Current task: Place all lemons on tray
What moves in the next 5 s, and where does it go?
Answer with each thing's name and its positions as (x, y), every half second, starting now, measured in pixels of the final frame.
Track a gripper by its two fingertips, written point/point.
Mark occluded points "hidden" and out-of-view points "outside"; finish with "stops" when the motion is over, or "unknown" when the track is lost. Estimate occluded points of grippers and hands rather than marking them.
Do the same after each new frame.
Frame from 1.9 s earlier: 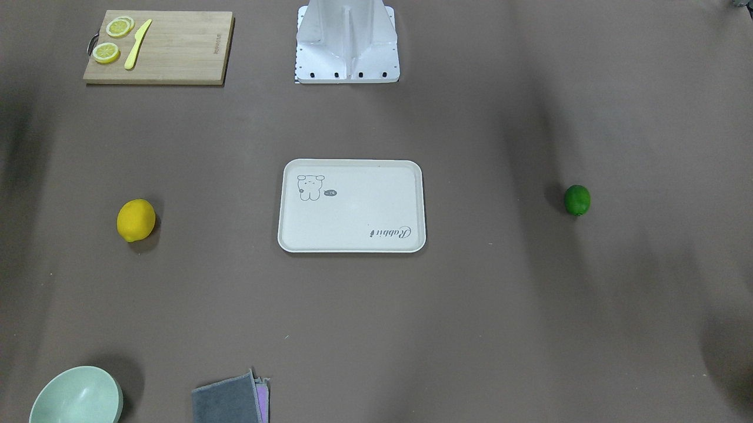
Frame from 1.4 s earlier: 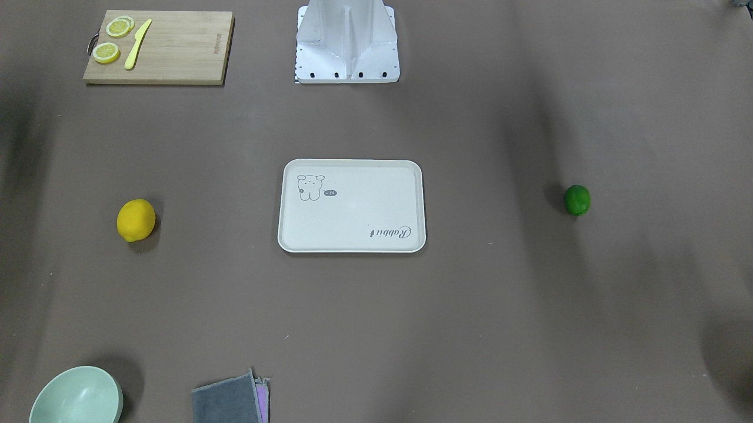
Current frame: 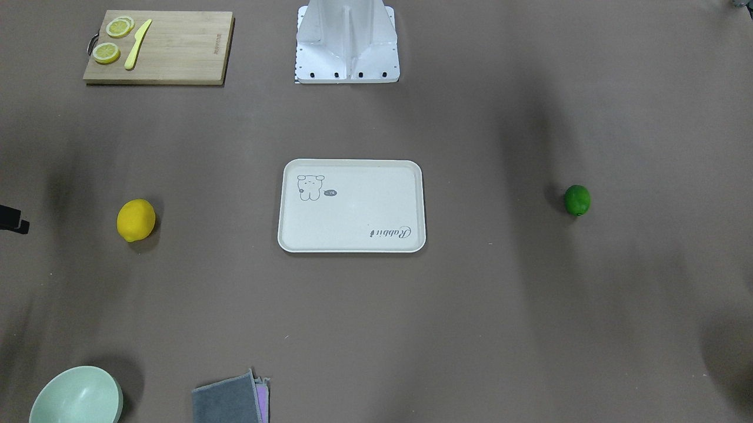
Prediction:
yellow lemon: (136, 220) (136, 220) (136, 220) (136, 220) (136, 220) (136, 220) (157, 220) (193, 221) (235, 217) (285, 208) (298, 206)
green lime: (576, 200) (576, 200) (576, 200) (576, 200) (576, 200) (576, 200) (555, 201) (516, 202) (469, 203) (409, 203) (395, 205)
robot's left gripper: outside outside/(749, 152) (670, 188)/(632, 185) (621, 204)/(583, 201) (604, 205)/(568, 201) (591, 204)/(557, 199) (576, 196)/(557, 193) (543, 195)/(525, 190) (465, 197)/(445, 192) (409, 199)/(388, 194) (401, 204)/(379, 199)
robot's right gripper: (23, 229)/outside (94, 229)/(46, 231) (130, 227)/(84, 230) (148, 219)/(104, 224) (152, 214)/(109, 219) (154, 212)/(113, 217) (147, 217)/(117, 220) (180, 223)/(150, 224) (261, 204)/(231, 209) (304, 194)/(277, 202) (309, 193)/(283, 201)

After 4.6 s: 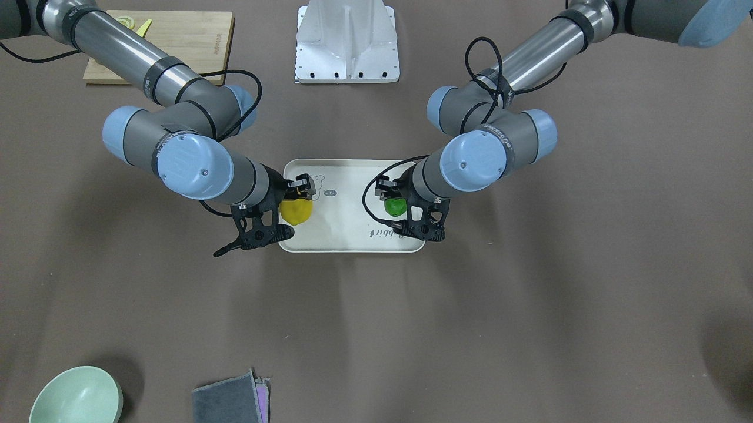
robot's left gripper: (404, 201)/(383, 196) (404, 204)/(376, 198) (433, 204)/(394, 199) (531, 206)/(485, 202) (733, 204)/(673, 200) outside/(748, 163) outside outside outside outside outside
robot's right gripper: (307, 193)/(281, 201) (310, 193)/(284, 200) (311, 197)/(277, 207) (267, 226)/(226, 240) (166, 236)/(128, 248) (84, 224)/(45, 233) outside outside outside outside outside

